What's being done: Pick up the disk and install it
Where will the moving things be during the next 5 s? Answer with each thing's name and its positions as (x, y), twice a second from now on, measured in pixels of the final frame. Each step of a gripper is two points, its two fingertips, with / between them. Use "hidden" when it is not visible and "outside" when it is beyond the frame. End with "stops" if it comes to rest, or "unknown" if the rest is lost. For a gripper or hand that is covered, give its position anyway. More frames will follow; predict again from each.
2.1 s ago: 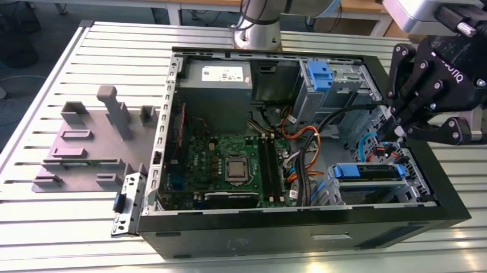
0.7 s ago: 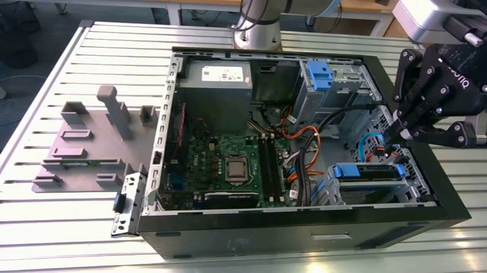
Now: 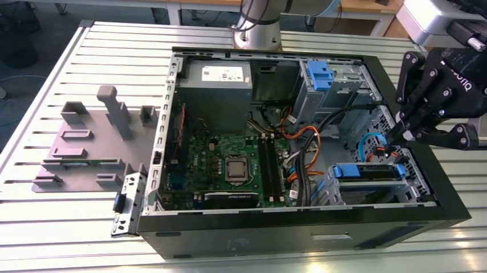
gripper: (400, 139)/(400, 139) (401, 140)/(401, 140) (402, 141)/(402, 142) (403, 142)/(403, 142) (403, 143)/(404, 143) (404, 143)/(404, 143) (404, 143)/(405, 144) stops

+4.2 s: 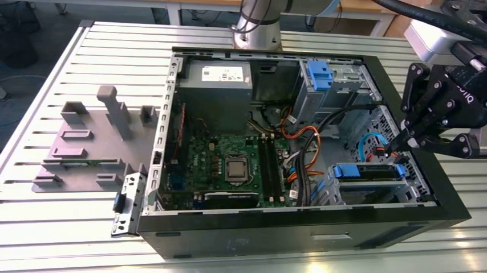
gripper: (406, 145)/(406, 145) (406, 146)/(406, 146) (406, 147)/(407, 147) (407, 147)/(407, 148) (407, 148)/(407, 148) (408, 148)/(408, 149) (409, 149)/(409, 149) (409, 149)/(409, 149) (409, 149)/(409, 149) (406, 143)/(412, 155) (404, 137)/(415, 160)

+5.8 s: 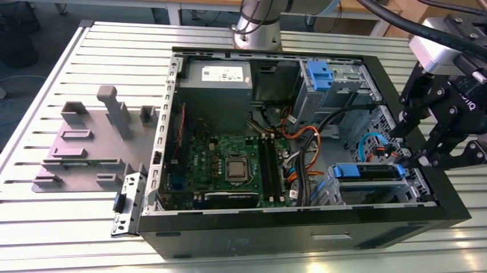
gripper: (404, 135)/(417, 162) (405, 135)/(419, 162) (407, 135)/(421, 162) (410, 136)/(424, 162) (412, 136)/(426, 163) (413, 137)/(427, 163) (415, 138)/(429, 164) (415, 139)/(429, 166) (414, 141)/(428, 167) stops

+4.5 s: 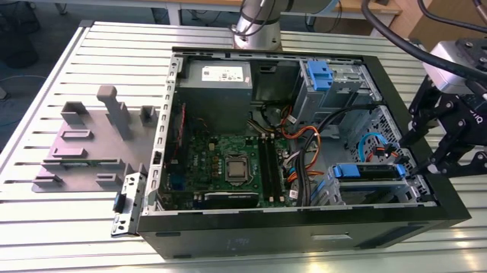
gripper: (413, 143)/(427, 169) (414, 144)/(427, 170) (415, 145)/(428, 171) (415, 147)/(429, 173) (416, 149)/(430, 174) (414, 150)/(427, 176) (411, 150)/(425, 175) (407, 146)/(421, 170) (404, 146)/(417, 170) stops

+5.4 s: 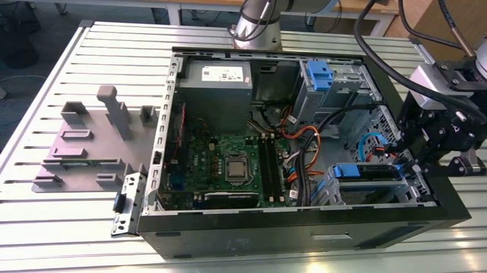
black power connector with orange wires: (400, 160) (398, 160) (396, 161) (394, 160) (391, 159) (388, 158) (385, 157) (383, 157) (384, 160) stops
gripper: (403, 150)/(414, 170) (406, 155)/(411, 165) (407, 158)/(409, 163) (407, 158)/(409, 163) (406, 157)/(408, 162) (402, 155)/(404, 159) (398, 152)/(400, 157) (396, 152)/(399, 157) (398, 156)/(400, 161) (394, 157)/(396, 161) (393, 158)/(396, 163)

